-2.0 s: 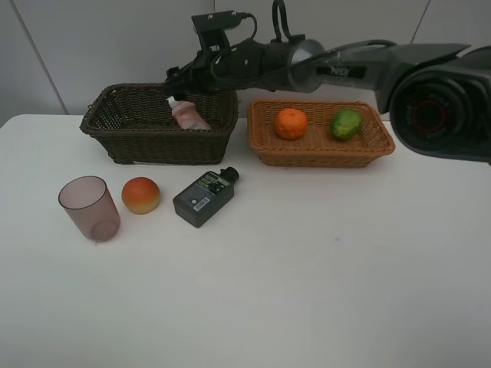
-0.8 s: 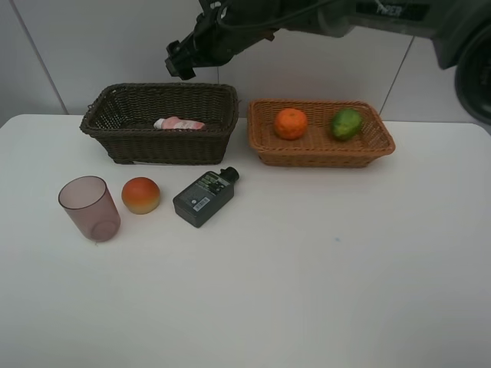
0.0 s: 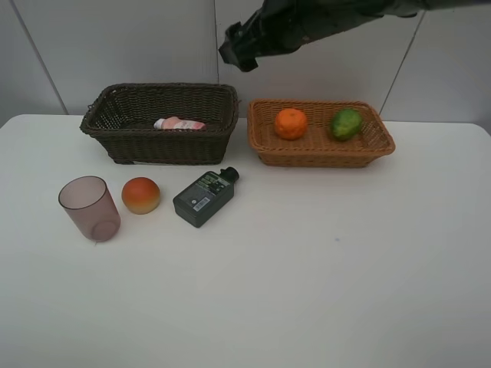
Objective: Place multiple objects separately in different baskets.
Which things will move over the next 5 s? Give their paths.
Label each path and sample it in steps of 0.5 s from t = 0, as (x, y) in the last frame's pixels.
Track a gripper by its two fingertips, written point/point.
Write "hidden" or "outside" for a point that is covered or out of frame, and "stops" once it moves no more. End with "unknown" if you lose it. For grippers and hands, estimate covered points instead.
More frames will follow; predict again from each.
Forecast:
right gripper: (246, 71)/(225, 59) (325, 67)/(290, 51) (409, 97)/(359, 69) outside outside outside outside outside outside outside outside

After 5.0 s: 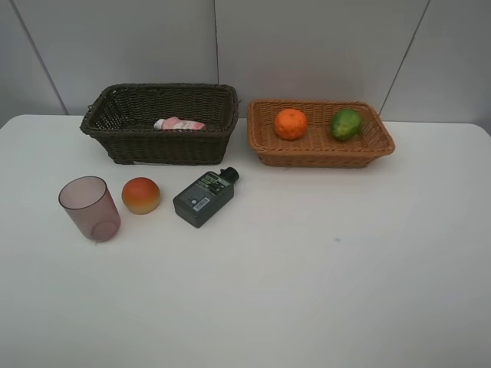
left gripper: outside outside outside outside outside outside outside outside (39, 196)/(46, 198) (74, 202)/(82, 205) (88, 197)/(98, 202)

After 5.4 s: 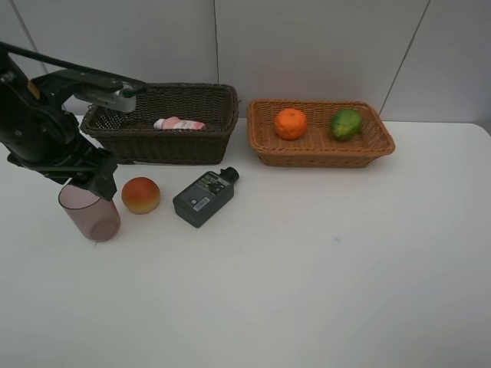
left gripper: (98, 194)/(109, 199) (86, 190)/(106, 199) (81, 186)/(108, 197) (83, 194)/(110, 206) (85, 202)/(113, 215) (87, 203)/(115, 216) (87, 202)/(115, 214) (89, 204)/(117, 216) (95, 213)/(123, 226) (97, 217)/(125, 230) (100, 220)/(127, 234)

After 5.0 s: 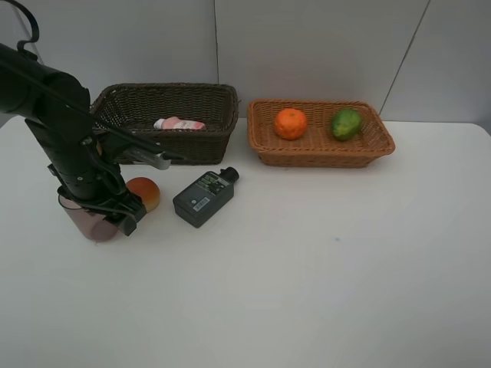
translucent pink cup: (90, 209) (92, 207) (91, 209) (79, 177) (68, 145) (57, 113) (86, 77) (107, 72) (115, 89) (121, 98) (131, 107)
left gripper: (100, 220)/(127, 234) (105, 222)/(113, 226) (104, 223)/(110, 228) (96, 191)/(103, 195) (88, 158)/(96, 163) (81, 126)/(89, 130) (105, 90)/(113, 94) (123, 85)/(130, 89) (129, 101)/(136, 104) (133, 106)/(141, 109) (141, 110)/(149, 113)

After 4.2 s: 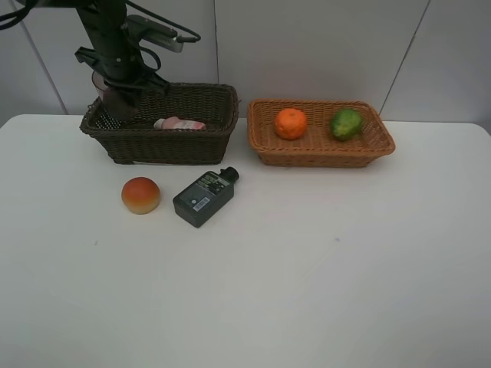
translucent pink cup: (117, 94) (126, 102) (134, 110) stops
left gripper: (130, 104)/(137, 107) (137, 108)/(145, 111) (142, 111)/(153, 114) (130, 100)/(156, 108) (123, 87)/(159, 99) (141, 97)/(180, 114) (177, 128)/(217, 143) (187, 144)/(223, 162) (187, 160)/(219, 182) (187, 170)/(218, 191) (186, 177)/(218, 197)

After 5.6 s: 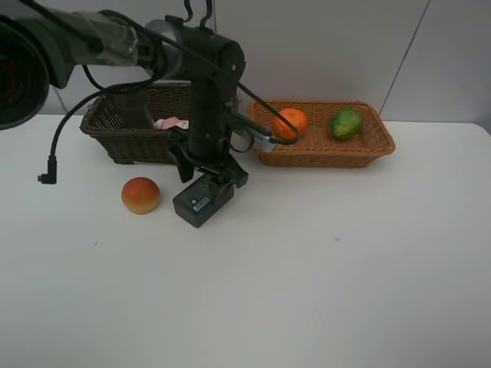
dark rectangular bottle: (206, 197) (206, 197) (206, 197) (206, 197) (206, 197) (206, 197) (206, 198) (206, 198) (214, 196) (233, 195) (249, 175)
left gripper: (186, 182)/(216, 204) (189, 185)/(216, 208) (187, 184)/(216, 207) (188, 188)/(216, 210) (190, 192)/(216, 213) (190, 195)/(215, 215) (190, 198)/(215, 217) (190, 198)/(215, 217) (198, 195)/(224, 215) (218, 192)/(245, 215) (234, 171)/(262, 195)

